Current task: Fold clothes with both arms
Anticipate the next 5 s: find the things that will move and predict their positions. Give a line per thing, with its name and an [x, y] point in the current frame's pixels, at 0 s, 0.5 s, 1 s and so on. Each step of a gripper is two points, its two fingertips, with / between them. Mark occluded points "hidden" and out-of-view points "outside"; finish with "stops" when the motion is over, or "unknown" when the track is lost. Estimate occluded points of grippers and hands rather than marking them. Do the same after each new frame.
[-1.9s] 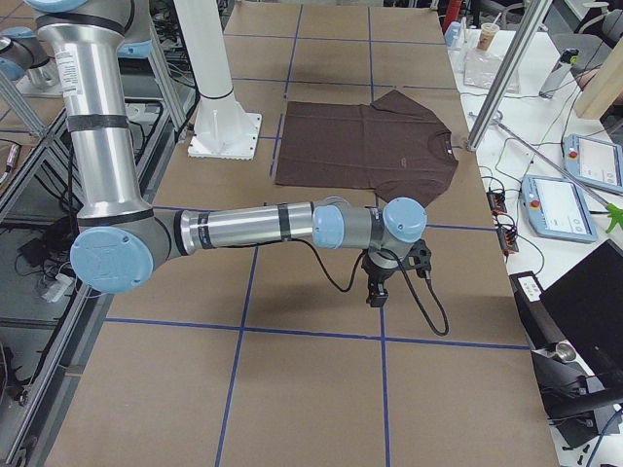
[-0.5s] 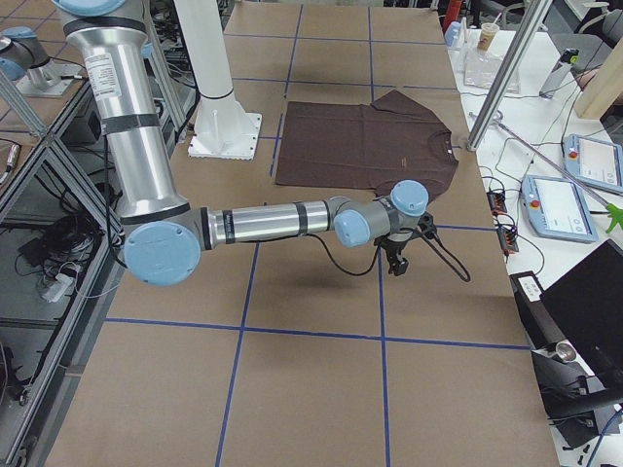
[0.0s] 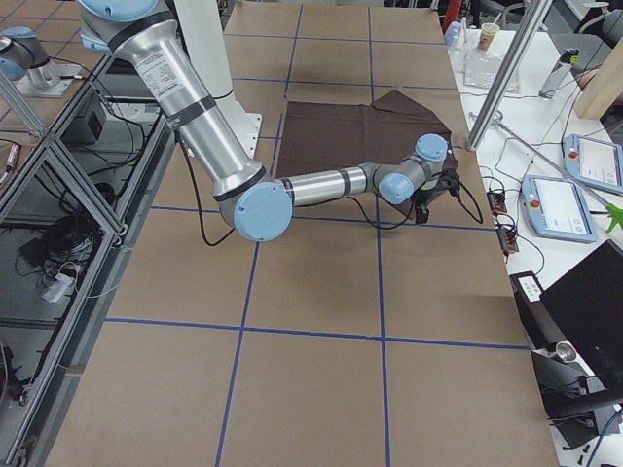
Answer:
robot's right gripper: [413, 202]/[417, 223] [420, 193]/[418, 210] [421, 200]/[417, 216] [417, 206]/[414, 219] [416, 211]/[415, 218] [416, 210]/[414, 218] [415, 210]/[413, 220] [414, 211]/[412, 221] [413, 214]/[411, 219] [413, 210]/[413, 210] [411, 169]/[411, 170]

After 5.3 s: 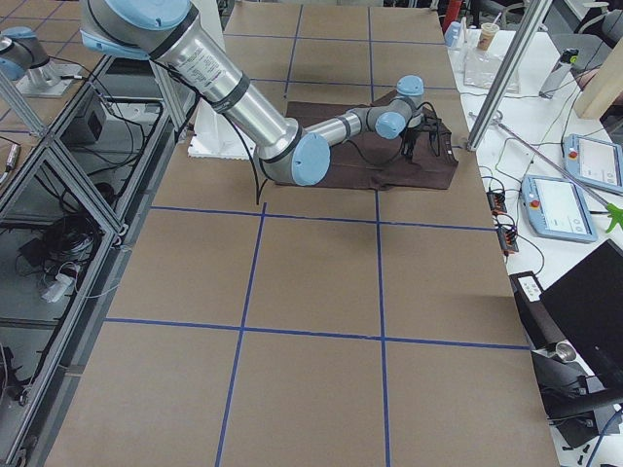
robot's left gripper: outside [373, 7]/[367, 13] [390, 47]/[390, 54] [394, 66]/[396, 75] [393, 81]/[394, 87] [393, 86]/[394, 92] stops
robot's right gripper: [409, 158]/[408, 159] [412, 143]/[408, 154] [402, 139]/[396, 159] [385, 149]/[378, 171] [375, 154]/[367, 177] stops

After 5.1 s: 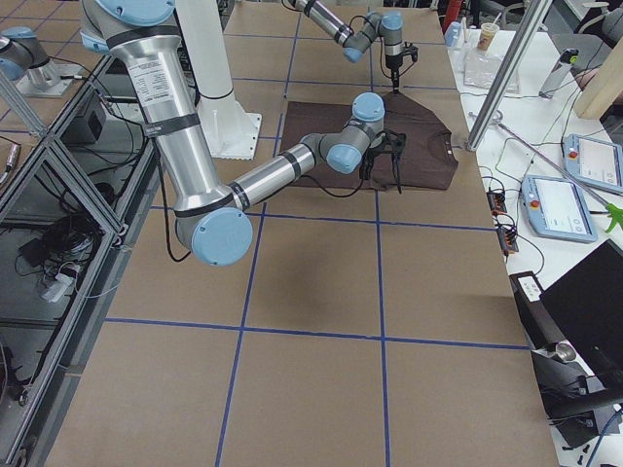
robot's left gripper: [395, 90]/[395, 94] [395, 93]/[395, 93] [395, 92]/[395, 92] [395, 88]/[396, 93] [395, 88]/[396, 94] [395, 89]/[395, 94] [394, 90]/[395, 95] [394, 91]/[395, 95] [399, 95]/[399, 95] [393, 111]/[393, 111] [386, 119]/[387, 121]

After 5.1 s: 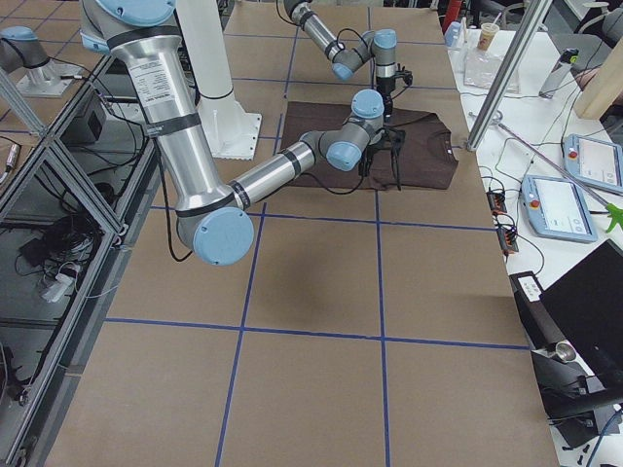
robot's left gripper: [385, 120]/[386, 122] [371, 114]/[375, 118] [354, 100]/[356, 103] [355, 99]/[357, 101] [355, 99]/[357, 102] [355, 99]/[357, 102] [355, 99]/[357, 102] [355, 98]/[357, 101] [339, 96]/[343, 99] [302, 96]/[306, 102] [289, 100]/[293, 107]
robot's right gripper: [374, 151]/[366, 174] [359, 137]/[348, 159] [311, 140]/[298, 158] [286, 163]/[273, 178] [284, 171]/[272, 185] [284, 174]/[273, 186] [282, 180]/[275, 188] [279, 183]/[278, 184] [278, 173]/[277, 174] [275, 175]/[275, 175] [273, 178]/[273, 178]

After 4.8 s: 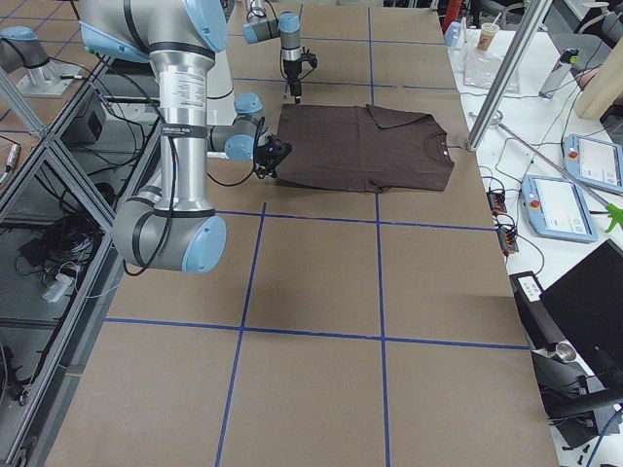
robot's left gripper: [293, 98]/[297, 105] [285, 102]/[288, 109] [283, 102]/[285, 110] [279, 104]/[282, 110] [280, 108]/[280, 108] [280, 104]/[280, 104] [281, 103]/[282, 106] stops

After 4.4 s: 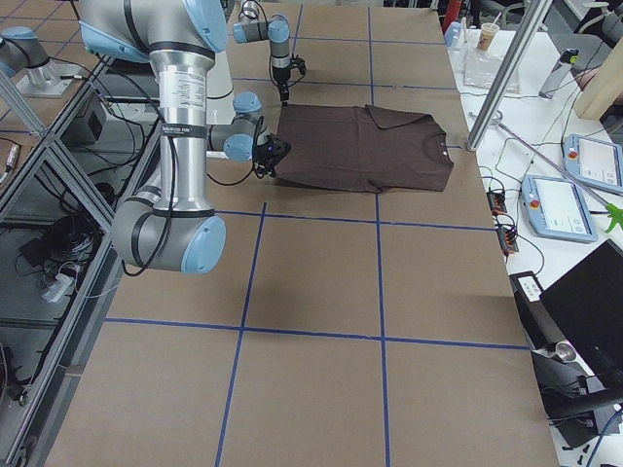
dark brown T-shirt: [361, 149] [361, 148] [360, 148] [353, 146] [346, 145] [347, 145] [360, 146] [371, 147] [374, 147] stops
robot's left gripper: [283, 103]/[284, 107] [283, 105]/[285, 109] [284, 107]/[284, 108] [281, 100]/[281, 100] [266, 78]/[266, 78] [288, 79]/[288, 80] [337, 88]/[337, 88] [382, 90]/[382, 91] [400, 89]/[400, 89] [401, 92]/[402, 92] [400, 91]/[402, 93]
robot's right gripper: [273, 176]/[273, 176] [273, 176]/[273, 176] [273, 176]/[273, 176] [270, 171]/[270, 171] [255, 154]/[255, 155] [284, 148]/[284, 148] [340, 160]/[340, 160] [389, 176]/[389, 177] [408, 181]/[407, 181] [411, 177]/[411, 178] [391, 169]/[387, 178]

